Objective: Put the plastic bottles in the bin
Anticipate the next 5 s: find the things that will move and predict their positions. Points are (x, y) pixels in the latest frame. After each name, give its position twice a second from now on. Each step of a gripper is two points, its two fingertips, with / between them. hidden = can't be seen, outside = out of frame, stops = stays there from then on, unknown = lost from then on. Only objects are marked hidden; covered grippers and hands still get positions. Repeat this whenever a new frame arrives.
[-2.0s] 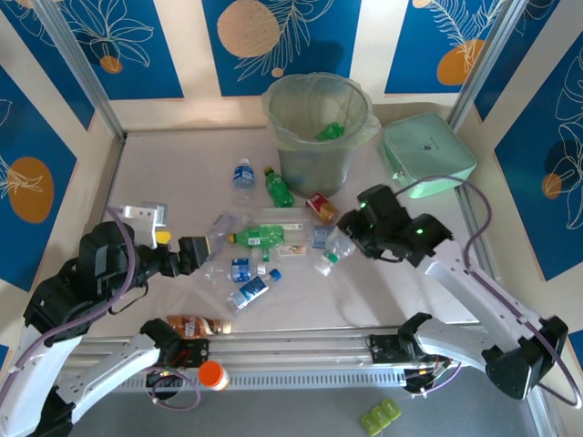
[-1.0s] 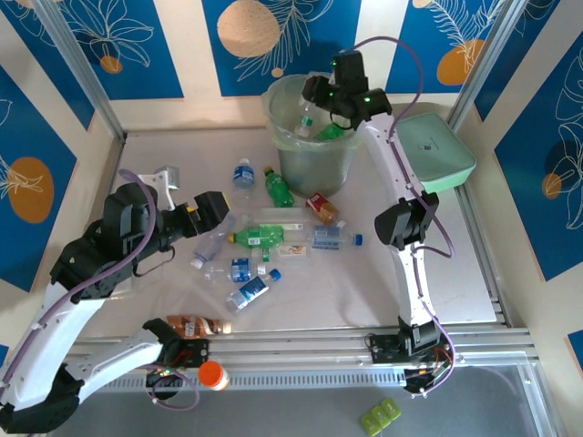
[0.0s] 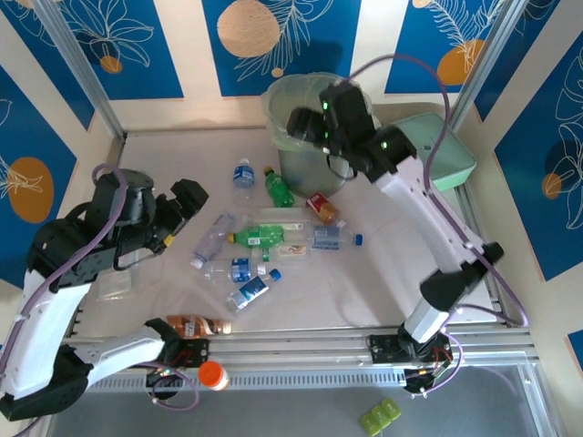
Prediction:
pale blue bottle with blue cap: (332, 238) (332, 238) (332, 238) (332, 238) (332, 238) (333, 238) (335, 237) (339, 205) (323, 106) (315, 96) (302, 121)
robot's left gripper: (178, 226)/(203, 196) (179, 225)/(200, 194) (174, 222)/(196, 191) (168, 242)/(196, 216) (156, 298)/(184, 269) (154, 294)/(180, 263) (153, 284)/(181, 254) (172, 252)/(208, 245) (198, 219)/(230, 228) (208, 206)/(240, 218) (205, 209)/(238, 220)
robot's right gripper: (300, 120)/(329, 130) (327, 220)/(352, 233) (327, 238)/(348, 253) (331, 231)/(343, 251) (329, 226)/(337, 244) (332, 226)/(340, 247) (339, 234)/(344, 248) (338, 206)/(350, 216) (317, 104)/(333, 107) (308, 95)/(324, 96) (293, 122)/(310, 123)

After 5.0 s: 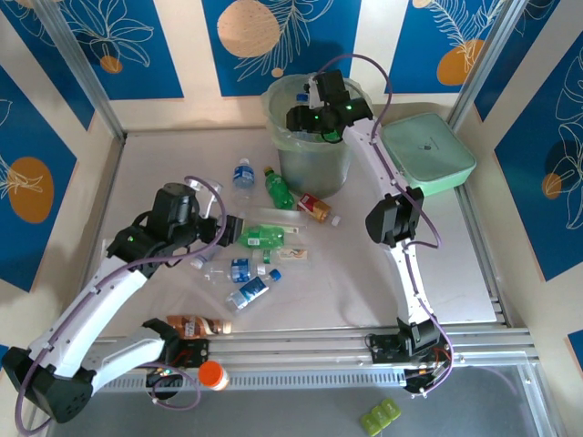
pale blue bottle with blue cap: (302, 121) (302, 128) (302, 135) stops
clear bottle with purple label: (212, 239) (212, 239) (212, 239) (212, 239) (212, 239) (212, 238) (208, 225) (218, 209) (259, 212) (292, 213) (309, 191)
robot's left gripper: (204, 209)/(237, 220) (185, 210)/(221, 218) (181, 219)/(216, 225) (190, 237)/(221, 243) (193, 245)/(219, 250) (199, 243)/(219, 246) (199, 235)/(213, 237) (219, 203)/(232, 205) (283, 220)/(290, 225) (291, 220)/(300, 227) (249, 199)/(274, 215)
robot's right gripper: (293, 123)/(310, 123) (298, 105)/(322, 107) (277, 143)/(304, 136) (305, 208)/(326, 206) (303, 222)/(323, 220) (305, 220)/(325, 219) (307, 219)/(327, 217) (296, 208)/(316, 200) (290, 199)/(305, 192) (292, 192)/(296, 191) (310, 172)/(317, 173)

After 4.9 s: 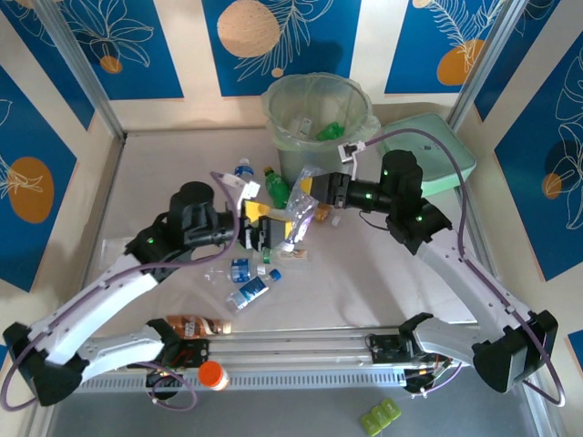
clear bottle with purple label: (300, 208) (344, 124) (347, 98) (322, 111) (314, 123) (313, 128) stops
blue-label bottle with white cap: (243, 181) (243, 181) (243, 181) (243, 181) (243, 181) (243, 181) (243, 181) (243, 181) (243, 181) (243, 180) (240, 168)
robot's left gripper: (270, 209)/(290, 224) (193, 200)/(227, 214) (204, 212)/(237, 226) (212, 217)/(245, 233) (207, 218)/(241, 234) (209, 216)/(243, 229) (210, 193)/(244, 189) (221, 183)/(251, 178) (233, 183)/(256, 181) (237, 183)/(251, 182) (225, 166)/(241, 165)
robot's right gripper: (303, 183)/(308, 183) (353, 101)/(362, 106) (356, 61)/(366, 66) (321, 106)/(334, 107) (312, 123)/(335, 124) (312, 88)/(337, 89) (314, 173)/(337, 170) (325, 205)/(346, 204) (328, 206)/(347, 207) (328, 206)/(345, 207) (333, 197)/(349, 197)

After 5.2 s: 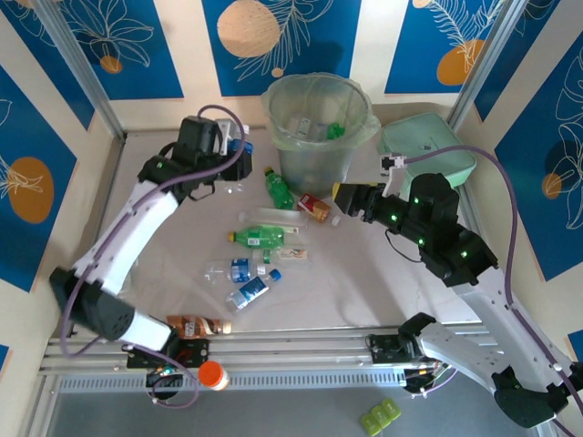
blue-label bottle with white cap: (238, 160) (262, 191) (283, 211) (292, 214) (298, 200) (310, 164) (322, 128) (323, 114) (308, 134) stops
robot's left gripper: (231, 162)/(248, 162) (263, 199)/(272, 204) (287, 209)/(290, 216) (295, 214)/(297, 221) (290, 211)/(298, 227) (226, 192)/(251, 208) (232, 197)/(259, 214) (235, 194)/(264, 211) (230, 193)/(262, 209) (211, 201)/(246, 210) (162, 257)/(197, 236)
robot's right gripper: (336, 185)/(352, 185) (340, 174)/(355, 172) (311, 184)/(327, 179) (292, 182)/(300, 179) (301, 174)/(304, 174) (343, 119)/(348, 120) (358, 48)/(364, 51) (325, 92)/(331, 95) (305, 112)/(319, 118) (312, 74)/(334, 78) (296, 142)/(319, 141)

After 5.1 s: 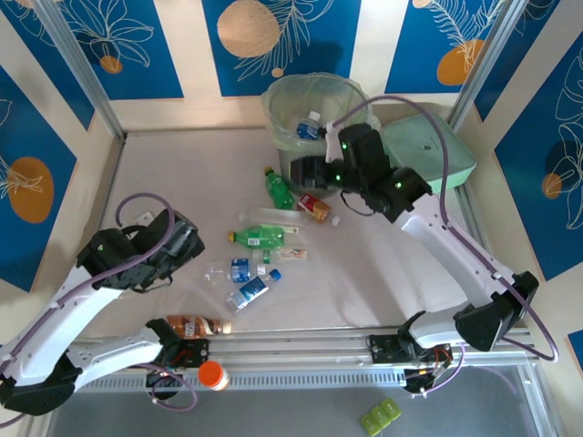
brown coffee bottle: (197, 326) (197, 326) (197, 326) (196, 321) (195, 314) (207, 290) (224, 245) (273, 154) (314, 83) (317, 107) (326, 118)
robot's left gripper: (156, 265)/(191, 242) (131, 283)/(162, 254) (114, 270)/(145, 239) (109, 261)/(139, 229) (102, 255)/(133, 223) (102, 242)/(136, 213) (131, 222)/(162, 200) (165, 221)/(191, 205) (173, 217)/(199, 203) stops
robot's right gripper: (294, 167)/(315, 164) (259, 314)/(256, 292) (213, 329)/(207, 307) (211, 337)/(210, 313) (212, 319)/(212, 310) (211, 297)/(212, 290) (237, 259)/(240, 253) (280, 170)/(286, 165) (310, 103)/(319, 102) (319, 124)/(328, 123) (319, 123)/(336, 121)

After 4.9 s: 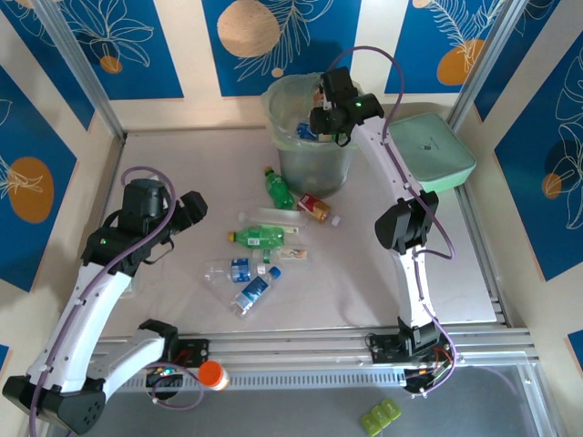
brown coffee bottle: (322, 113) (335, 130) hidden (335, 134) stops
blue-label bottle with blue cap: (254, 291) (254, 291) (254, 291) (254, 291) (254, 291) (258, 284) (268, 264) (279, 255) (284, 241) (290, 226) (293, 217)
robot's left gripper: (173, 217)/(199, 203) (175, 224)/(203, 211) (208, 253)/(239, 257) (231, 283)/(258, 301) (240, 292)/(260, 307) (244, 285)/(258, 297) (261, 257)/(275, 271) (280, 260)/(287, 275) (284, 259)/(290, 274) (280, 250)/(293, 274) (197, 212)/(229, 227)
robot's right gripper: (319, 124)/(335, 123) (315, 110)/(333, 107) (302, 168)/(320, 163) (324, 206)/(341, 200) (326, 215)/(342, 210) (328, 214)/(344, 209) (322, 202)/(337, 196) (287, 215)/(288, 197) (275, 229)/(274, 216) (273, 224)/(273, 219) (323, 127)/(328, 128)

